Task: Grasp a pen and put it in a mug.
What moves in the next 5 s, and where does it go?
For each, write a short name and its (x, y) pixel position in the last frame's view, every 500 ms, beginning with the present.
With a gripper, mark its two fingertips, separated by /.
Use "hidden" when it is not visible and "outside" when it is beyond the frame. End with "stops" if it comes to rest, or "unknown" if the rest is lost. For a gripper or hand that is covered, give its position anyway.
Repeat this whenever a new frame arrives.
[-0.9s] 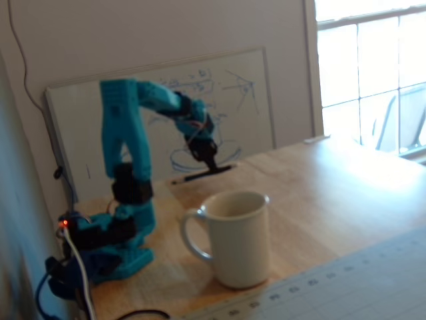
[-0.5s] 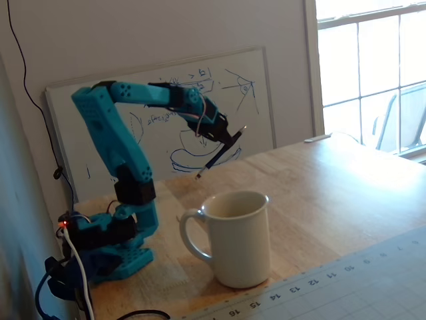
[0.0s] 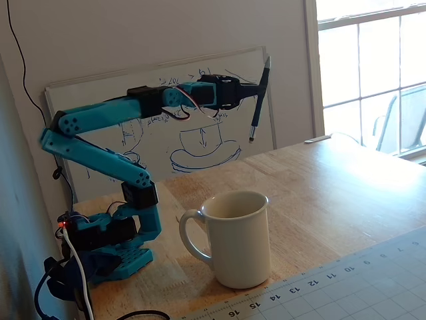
black pen with silver tip: (260, 99) (278, 75) (277, 112) (273, 124) (268, 120) (258, 161) (249, 203) (243, 227) stops
gripper: (264, 84)/(268, 85) (278, 61)/(279, 62) (277, 88)/(274, 90) (277, 109)/(275, 111) (270, 104)/(268, 106) (254, 130)/(251, 133) (254, 146)/(246, 154) (253, 118)/(252, 119) (248, 119)/(248, 118) (213, 182)/(213, 181) (210, 210)/(211, 209)

